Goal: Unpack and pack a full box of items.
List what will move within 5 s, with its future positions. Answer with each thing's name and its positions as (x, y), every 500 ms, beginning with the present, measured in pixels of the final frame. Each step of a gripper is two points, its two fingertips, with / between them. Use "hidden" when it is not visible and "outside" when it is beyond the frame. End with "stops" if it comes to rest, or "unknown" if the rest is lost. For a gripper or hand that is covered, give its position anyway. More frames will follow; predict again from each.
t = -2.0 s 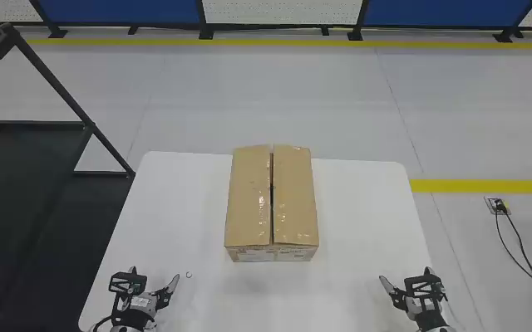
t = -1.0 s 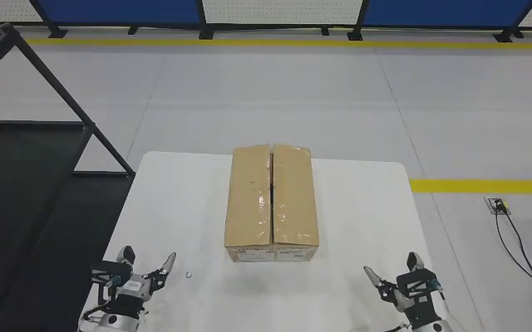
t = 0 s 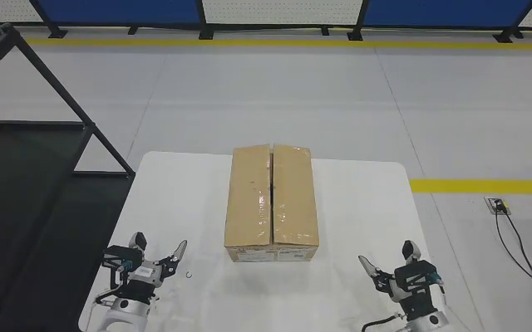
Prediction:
robot's left gripper: (136, 234)/(188, 243) (144, 229)/(196, 240) (149, 224)/(199, 235) (179, 218)/(225, 235) (190, 222)/(236, 242) (204, 221)/(248, 246) (201, 222)/(245, 246) (180, 225)/(227, 241) (174, 227)/(221, 242) (171, 226)/(219, 240) (161, 224)/(210, 236)
robot's right gripper: (356, 259)/(409, 241) (354, 253)/(408, 237) (347, 253)/(399, 233) (337, 260)/(390, 235) (336, 261)/(389, 236) (310, 266)/(361, 234) (299, 269)/(348, 235) (287, 252)/(333, 223) (294, 235)/(322, 218) (301, 224)/(301, 224) (300, 226)/(300, 226)

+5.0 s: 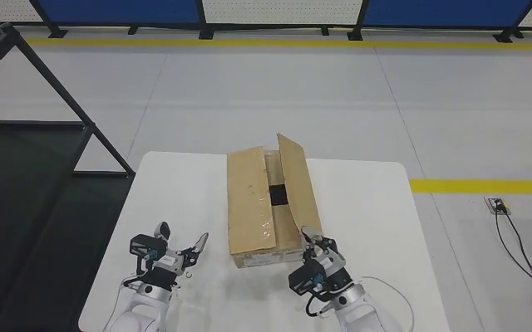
brown cardboard box: (272, 205) (270, 209) (270, 211) (272, 211) (274, 212) (275, 212) (279, 211) (283, 210) stops
clear tape strip: (265, 149) (257, 154) (253, 156) (251, 156) (251, 156) (250, 156) (247, 158) stops
robot's left gripper: (161, 224)/(210, 236) (157, 222)/(206, 234) (155, 222)/(205, 233) (165, 224)/(213, 241) (201, 230)/(244, 258) (220, 230)/(262, 263) (243, 230)/(282, 269) (208, 221)/(253, 253) (121, 221)/(172, 229) (125, 208)/(178, 215) (125, 208)/(178, 215)
robot's right gripper: (300, 226)/(300, 226) (307, 228)/(307, 227) (315, 225)/(316, 225) (314, 227)/(327, 211) (318, 255)/(361, 211) (321, 267)/(364, 220) (325, 270)/(368, 223) (328, 270)/(374, 223) (306, 291)/(347, 244) (285, 290)/(334, 257) (288, 266)/(339, 246)

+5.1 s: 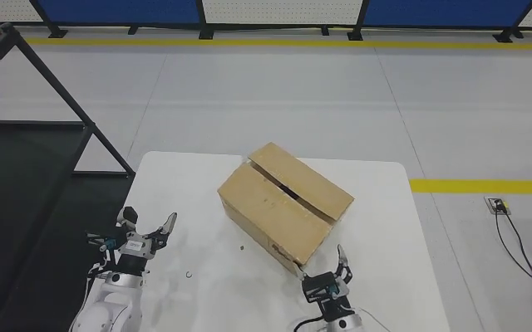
brown cardboard box: (284, 207) (289, 202) (291, 200) (291, 199) (291, 199) (294, 200) (298, 201) stops
clear tape strip: (245, 158) (242, 159) (240, 160) (239, 160) (239, 160) (238, 161) stops
robot's left gripper: (125, 208)/(178, 215) (136, 198)/(187, 209) (151, 190)/(198, 207) (154, 189)/(200, 206) (184, 171)/(225, 190) (202, 178)/(240, 201) (205, 187)/(244, 212) (181, 190)/(225, 205) (160, 187)/(208, 202) (160, 187)/(208, 202) (182, 164)/(219, 191)
robot's right gripper: (290, 264)/(342, 244) (308, 249)/(361, 236) (327, 244)/(385, 235) (319, 245)/(378, 231) (322, 242)/(371, 220) (330, 238)/(377, 218) (336, 230)/(375, 213) (341, 233)/(378, 206) (345, 241)/(382, 204) stops

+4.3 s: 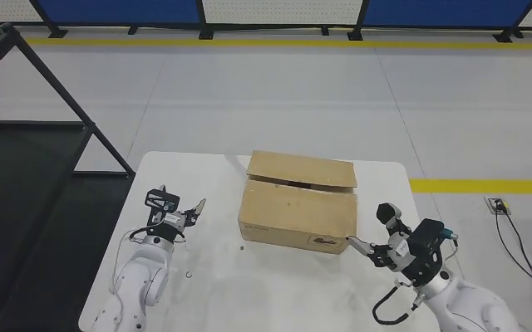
clear tape strip: (235, 164) (235, 164) (236, 164) (236, 164) (236, 164) (236, 164) (236, 164) (228, 165) (219, 168) (210, 172) (203, 175)
robot's left gripper: (160, 187)/(208, 202) (168, 172)/(213, 195) (197, 155)/(225, 185) (202, 154)/(229, 184) (213, 147)/(238, 179) (219, 144)/(244, 176) (203, 138)/(235, 164) (177, 136)/(218, 156) (149, 145)/(196, 157) (136, 162)/(184, 169) (124, 168)/(173, 172)

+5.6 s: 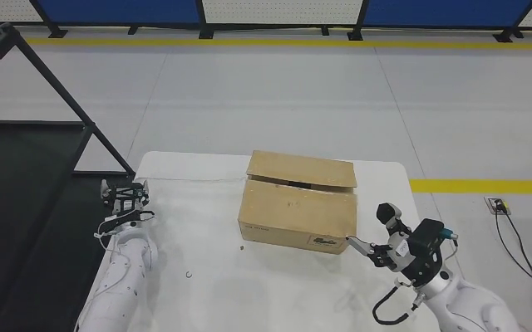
brown cardboard box: (299, 202) (299, 202) (299, 202) (299, 202) (299, 202) (299, 202) (297, 202) (294, 202) (284, 203) (275, 205) (267, 206)
clear tape strip: (194, 180) (199, 181) (204, 183) (204, 183) (204, 183) (204, 183) (202, 183) (200, 182) (192, 182) (184, 181) (178, 181)
robot's left gripper: (97, 183)/(148, 181) (85, 196)/(137, 187) (85, 194)/(137, 181) (144, 174)/(195, 190) (154, 179)/(203, 201) (153, 180)/(203, 202) (152, 178)/(203, 200) (164, 181)/(210, 206) (179, 187)/(220, 216) (168, 185)/(213, 210) (157, 187)/(204, 209)
robot's right gripper: (345, 242)/(382, 204) (345, 241)/(382, 204) (345, 241)/(382, 204) (352, 234)/(386, 203) (356, 218)/(382, 198) (366, 185)/(371, 186) (353, 179)/(360, 181) (344, 182)/(350, 183) (333, 188)/(341, 185) (324, 192)/(332, 188) (319, 193)/(327, 187)

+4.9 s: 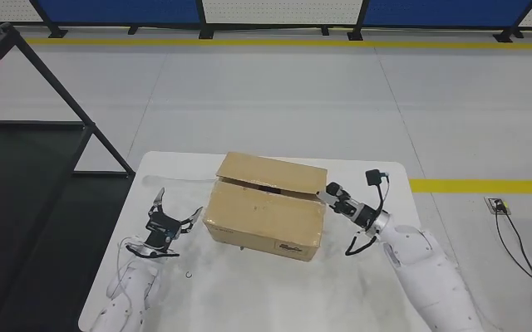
brown cardboard box: (267, 206) (269, 206) (271, 207) (272, 207) (272, 207) (271, 211) (270, 216) stops
robot's left gripper: (158, 187)/(204, 209) (173, 191)/(215, 219) (182, 193)/(220, 224) (174, 190)/(216, 219) (145, 182)/(195, 202) (146, 184)/(196, 205) (150, 185)/(201, 208) (182, 202)/(222, 243) (191, 211)/(223, 254) stops
robot's right gripper: (318, 194)/(326, 187) (346, 193)/(352, 185) (344, 212)/(349, 195) (344, 211)/(350, 196) (338, 204)/(338, 198) (337, 209)/(330, 201) (340, 253)/(325, 225) (329, 292)/(321, 255) (333, 279)/(321, 247) (333, 261)/(318, 239) (337, 187)/(319, 204)

